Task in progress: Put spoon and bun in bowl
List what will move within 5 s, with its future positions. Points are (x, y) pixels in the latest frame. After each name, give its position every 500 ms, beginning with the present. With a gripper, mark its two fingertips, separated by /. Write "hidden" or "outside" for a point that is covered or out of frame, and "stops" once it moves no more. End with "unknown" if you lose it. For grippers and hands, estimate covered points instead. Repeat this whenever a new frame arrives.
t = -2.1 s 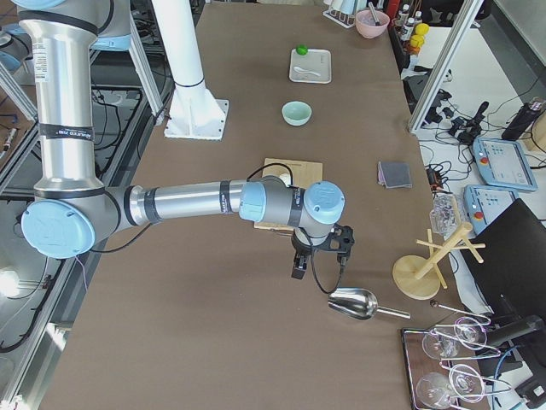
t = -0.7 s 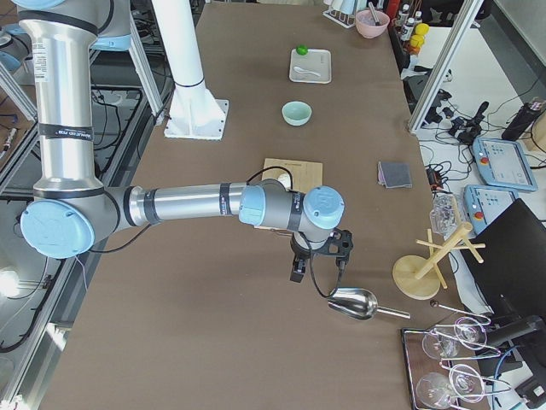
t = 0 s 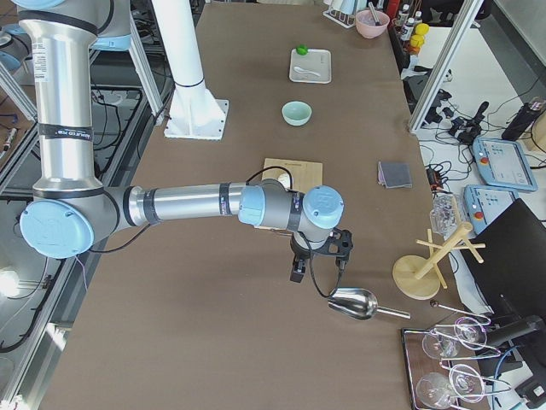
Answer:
white plastic spoon: (306, 71) (306, 71) (306, 71) (306, 71) (306, 71) (306, 71) (306, 71) (306, 71) (308, 66) (311, 58) (313, 61)
left gripper: (295, 282)/(299, 274) (302, 273)/(305, 265) (309, 261)/(311, 253) (315, 248)/(318, 241) (322, 235)/(324, 228) (324, 225)/(327, 218) (325, 216)/(327, 209) (325, 208)/(327, 201) (323, 198)/(326, 192) (320, 188)/(323, 181) (308, 185)/(310, 178)

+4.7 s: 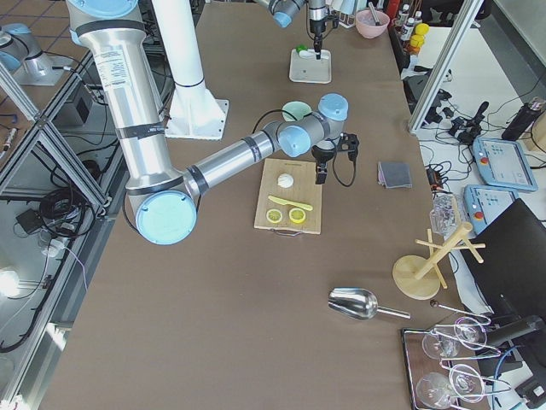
white plastic spoon: (312, 55) (314, 64) (315, 73) (311, 84) (307, 92) hidden hidden hidden hidden (304, 113) (304, 113)
white steamed bun: (285, 180) (285, 180) (285, 180) (289, 174) (293, 168) (296, 164) (300, 155) (303, 138) (304, 117) (304, 100) (299, 101)
left gripper: (319, 184)/(322, 178) (301, 186)/(303, 179) (285, 186)/(287, 179) (289, 179)/(290, 172) (292, 172)/(294, 166) (295, 167)/(297, 161) (299, 158)/(301, 152) (301, 141)/(303, 136) (302, 119)/(304, 115) (302, 102)/(303, 98) (296, 105)/(297, 100)
right gripper: (318, 59)/(318, 56) (321, 68)/(321, 64) (323, 77)/(323, 73) (318, 87)/(318, 84) (313, 96)/(313, 93) (309, 100)/(309, 96) (308, 99)/(308, 95) (315, 86)/(315, 82) (328, 63)/(327, 59) (338, 44)/(337, 41) (338, 44)/(337, 40)

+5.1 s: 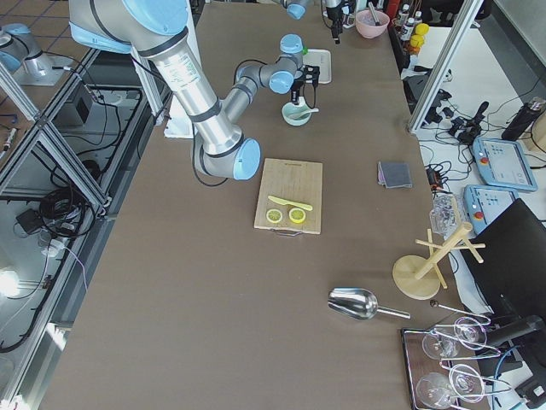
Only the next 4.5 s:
white steamed bun: (298, 102) (293, 108) (290, 112) stops
left gripper: (295, 105)/(296, 100) (302, 120)/(303, 115) (309, 150)/(310, 144) (317, 207)/(319, 200) (316, 245)/(318, 238) (310, 276)/(312, 268) (305, 300)/(307, 291) stops
right gripper: (338, 44)/(337, 40) (335, 44)/(334, 40) (332, 38)/(331, 34) (329, 21)/(328, 18) outside outside outside outside outside outside

